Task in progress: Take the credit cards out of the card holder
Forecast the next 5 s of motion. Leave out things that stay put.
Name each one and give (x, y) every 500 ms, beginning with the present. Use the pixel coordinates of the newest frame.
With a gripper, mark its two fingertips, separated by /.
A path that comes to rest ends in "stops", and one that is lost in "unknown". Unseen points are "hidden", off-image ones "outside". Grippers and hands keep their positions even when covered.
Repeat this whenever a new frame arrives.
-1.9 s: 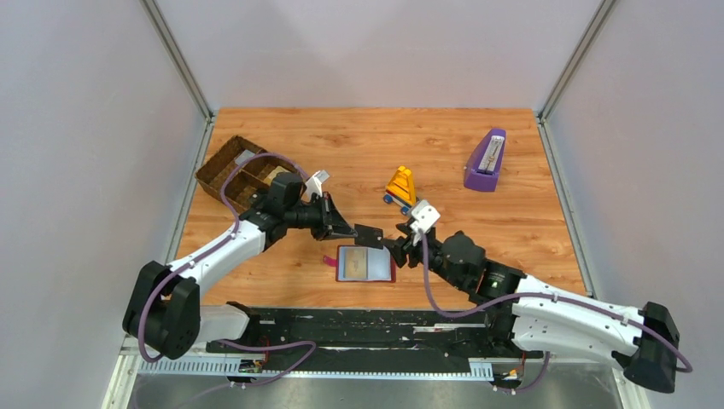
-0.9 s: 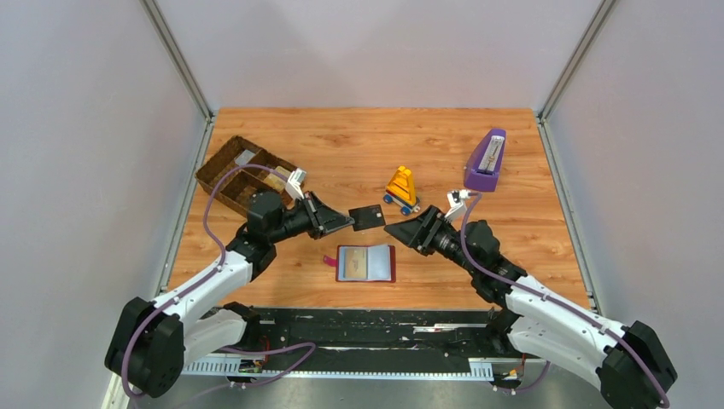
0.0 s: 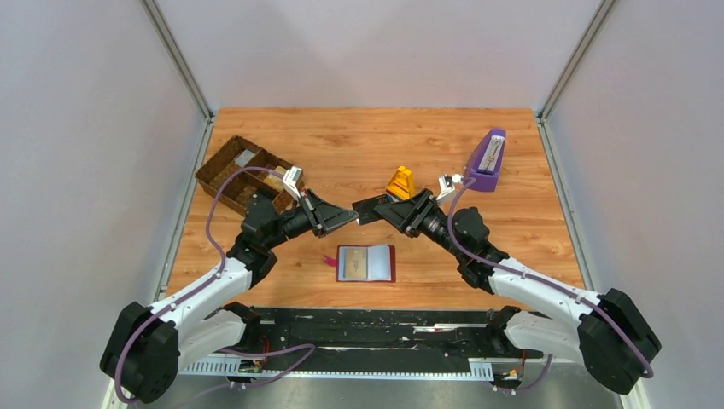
black credit card: (371, 209) (376, 226) (380, 244) (374, 247) (367, 249) (370, 242) (374, 234) (375, 241) (376, 249) (359, 232) (338, 211)
robot's left gripper: (357, 212)/(357, 212) (356, 222)/(361, 218) (364, 221)/(370, 222) (367, 225)/(370, 228) (370, 229)/(370, 229) (365, 218)/(365, 218) (361, 216)/(365, 213) (361, 220)/(367, 222) (361, 234)/(364, 236) (363, 236)/(363, 236) (324, 202)/(324, 202)
robot's right gripper: (377, 207)/(379, 210) (387, 211)/(387, 211) (384, 240)/(384, 240) (377, 243)/(377, 243) (371, 244)/(371, 243) (376, 244)/(379, 244) (381, 242)/(381, 242) (385, 258)/(385, 258) (384, 256)/(384, 256) (384, 256)/(384, 255) (387, 256)/(389, 244)

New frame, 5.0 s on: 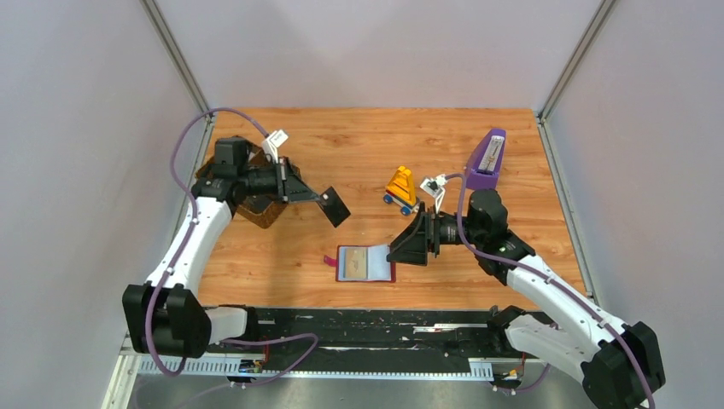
black credit card: (334, 207) (295, 195) (261, 186) (258, 194) (257, 197) stops
robot's left gripper: (319, 197)/(319, 197) (265, 176)/(265, 176) (245, 177)/(245, 177) (245, 186)/(245, 186) (248, 189)/(248, 189) (250, 190)/(250, 190) (251, 191)/(251, 191) (252, 196)/(254, 194) (252, 200)/(257, 195) (247, 197)/(256, 190) (250, 188)/(262, 182)
robot's right gripper: (387, 256)/(390, 244) (389, 263)/(394, 255) (389, 261)/(394, 254) (388, 260)/(394, 253) (388, 260)/(394, 253) (390, 261)/(395, 252) (390, 257)/(396, 248) (391, 257)/(397, 246) (392, 256)/(398, 245) (391, 254)/(397, 243) (389, 241)/(404, 237)

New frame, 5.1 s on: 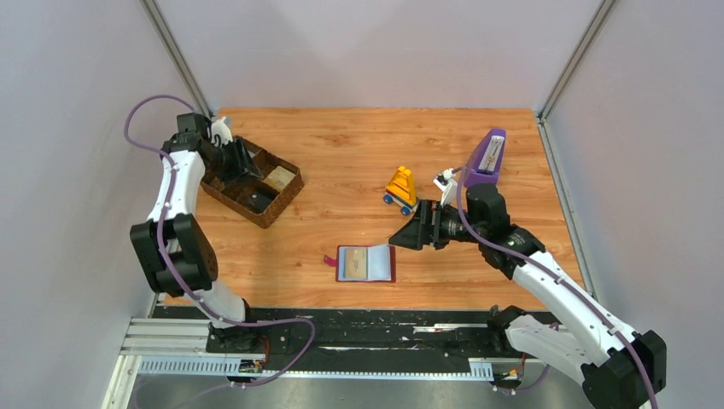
robot's left gripper: (252, 182)/(264, 176) (306, 212)/(319, 211) (324, 250)/(333, 249) (337, 258)/(340, 257) (344, 263)/(345, 263) (347, 264)/(349, 263) (320, 249)/(325, 248) (314, 248)/(319, 247) (315, 251)/(319, 249) (321, 254)/(326, 252) (337, 258)/(341, 256)
robot's right gripper: (390, 240)/(406, 238) (394, 242)/(406, 245) (378, 255)/(384, 256) (366, 251)/(370, 252) (363, 256)/(369, 258) (354, 257)/(369, 259) (346, 259)/(370, 259) (351, 259)/(370, 259) stops

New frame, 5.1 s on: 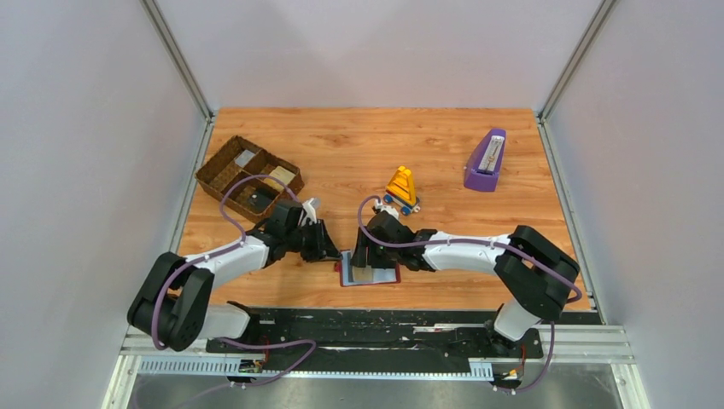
gold credit card: (362, 267) (362, 265) (364, 264) (372, 264) (383, 265) (382, 264) (380, 263) (380, 262) (379, 262) (378, 262) (373, 262)
robot's left gripper: (339, 258)/(342, 256) (346, 252)/(349, 251) (355, 261)/(358, 260) (366, 262)/(369, 260) (367, 258)/(370, 257) stops
robot's right gripper: (353, 262)/(369, 262) (353, 258)/(367, 260) (352, 257)/(368, 259) (361, 252)/(377, 254) (373, 246)/(381, 247) (380, 251)/(385, 252) (386, 259)/(389, 259) stops

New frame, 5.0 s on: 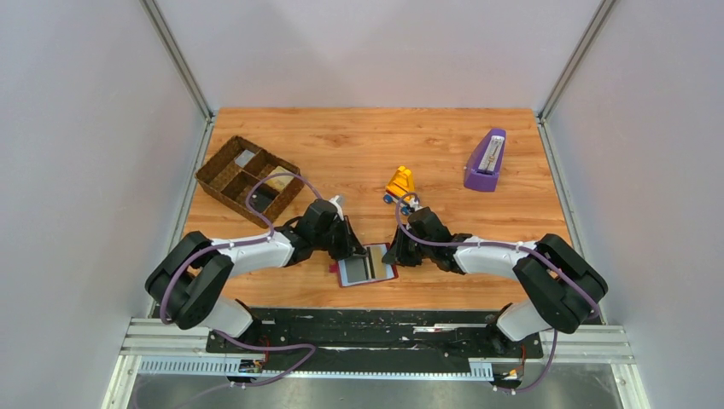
gold credit card: (372, 262) (363, 259) (361, 247) (360, 242) (363, 241) (366, 240) (371, 233) (381, 218) (386, 216) (390, 219) (381, 209)
robot's left gripper: (367, 253)/(367, 253) (355, 250)/(355, 250) (351, 236)/(351, 236) (351, 232)/(351, 232) (354, 230)/(354, 230) (354, 233)/(357, 230) (349, 226)/(357, 223) (349, 224)/(359, 225) (357, 216)/(365, 216) (369, 216)/(372, 214) (371, 213)/(371, 213)
robot's right gripper: (383, 259)/(385, 260) (389, 259)/(392, 259) (384, 245)/(388, 241) (371, 262)/(379, 246) (366, 258)/(374, 241) (369, 242)/(369, 242) (375, 243)/(375, 243) (383, 224)/(383, 224) (393, 223)/(393, 223) stops

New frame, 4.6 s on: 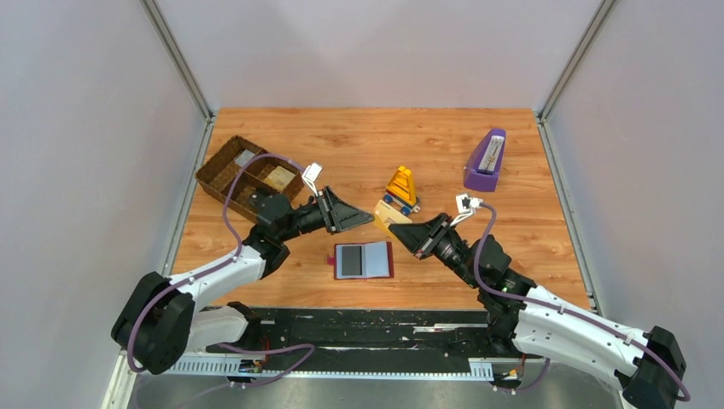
gold credit card: (390, 219) (379, 207) (368, 196) (299, 170) (277, 170) (273, 171) (274, 169) (276, 169) (280, 173) stops
robot's left gripper: (370, 216)/(372, 214) (371, 213)/(371, 213) (349, 188)/(349, 188) (285, 161)/(285, 161) (263, 160)/(263, 160) (262, 161)/(262, 161) (263, 159)/(263, 159) (265, 161)/(265, 161) (269, 167)/(270, 166) (273, 171)/(275, 169) (272, 172)/(278, 167)
robot's right gripper: (391, 227)/(391, 227) (390, 227)/(391, 227) (392, 229)/(404, 228) (396, 237)/(412, 232) (398, 237)/(418, 229) (396, 234)/(418, 226) (394, 234)/(417, 227) (394, 233)/(418, 226) stops

